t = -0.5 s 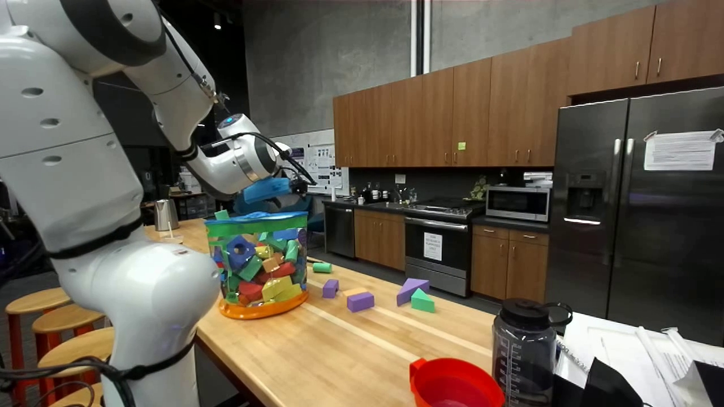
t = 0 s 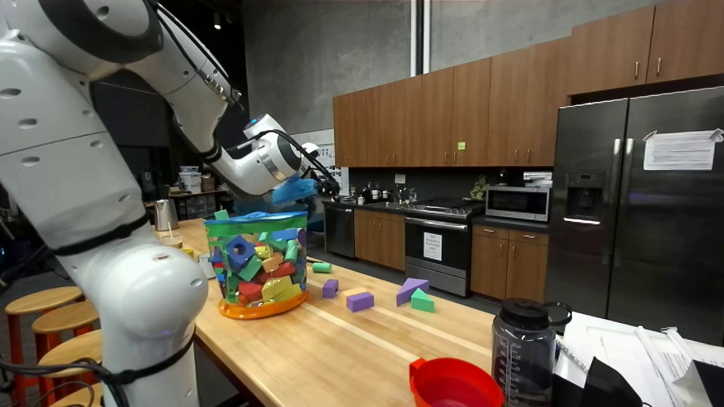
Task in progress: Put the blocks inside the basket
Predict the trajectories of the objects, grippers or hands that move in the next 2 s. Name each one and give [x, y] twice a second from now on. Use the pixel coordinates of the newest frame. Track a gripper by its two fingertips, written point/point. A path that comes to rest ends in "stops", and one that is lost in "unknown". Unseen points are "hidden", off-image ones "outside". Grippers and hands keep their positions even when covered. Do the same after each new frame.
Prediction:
gripper: [339, 203]/[317, 209] [355, 223]/[334, 234] [347, 232]/[326, 242] [346, 236]/[325, 246] [352, 250]/[330, 259]

